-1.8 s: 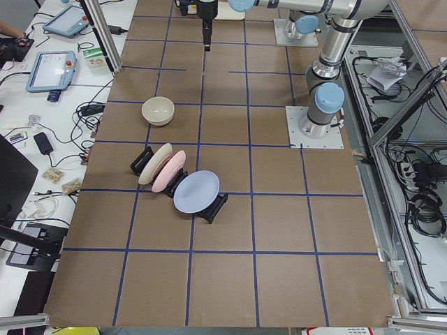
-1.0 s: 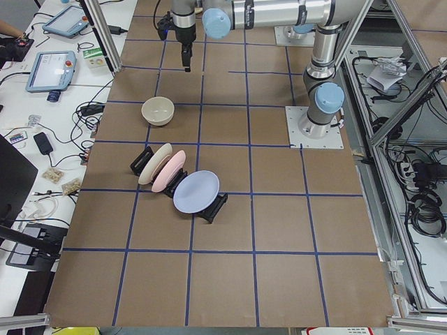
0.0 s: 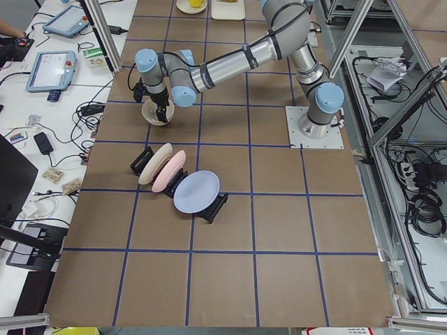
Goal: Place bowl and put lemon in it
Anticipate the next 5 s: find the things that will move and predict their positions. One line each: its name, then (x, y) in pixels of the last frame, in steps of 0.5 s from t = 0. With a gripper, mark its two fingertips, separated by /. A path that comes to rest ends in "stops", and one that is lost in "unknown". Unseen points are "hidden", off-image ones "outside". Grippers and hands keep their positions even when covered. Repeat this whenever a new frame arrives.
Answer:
cream bowl: (158, 111) (158, 111) (158, 111) (158, 111) (159, 108) (162, 103) (167, 95) (181, 78) (196, 61) (201, 58) (201, 62)
right black gripper (near arm): (163, 123)/(163, 117) (162, 129)/(163, 122) (162, 132)/(162, 125) (160, 129)/(161, 124) (160, 123)/(161, 120) (161, 117)/(162, 114) (165, 109)/(165, 106) (181, 91)/(181, 88) (197, 73)/(197, 70) (201, 71)/(201, 68) (201, 74)/(201, 71)

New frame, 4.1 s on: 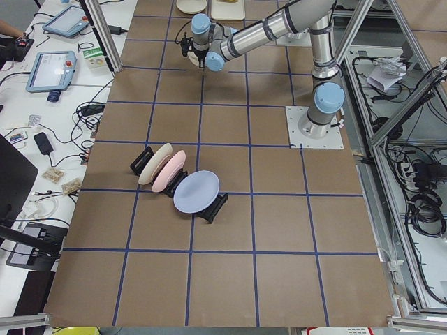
yellow lemon: hidden hidden (200, 17) hidden hidden hidden (202, 62) stops
right black gripper (near arm): (201, 68)/(201, 66) (201, 72)/(201, 69) (201, 75)/(201, 72) (198, 76)/(199, 72) (198, 72)/(198, 68) (202, 65)/(203, 61) (207, 58)/(207, 54) (207, 56)/(207, 52) (207, 54)/(207, 50) stops
left black gripper (far arm): outside outside (198, 19)/(198, 14) (199, 30)/(199, 24) (200, 46)/(200, 40) (201, 56)/(201, 49) (201, 66)/(201, 59) (200, 63)/(200, 56) (199, 59)/(199, 53) (195, 46)/(195, 40) (187, 21)/(188, 16)

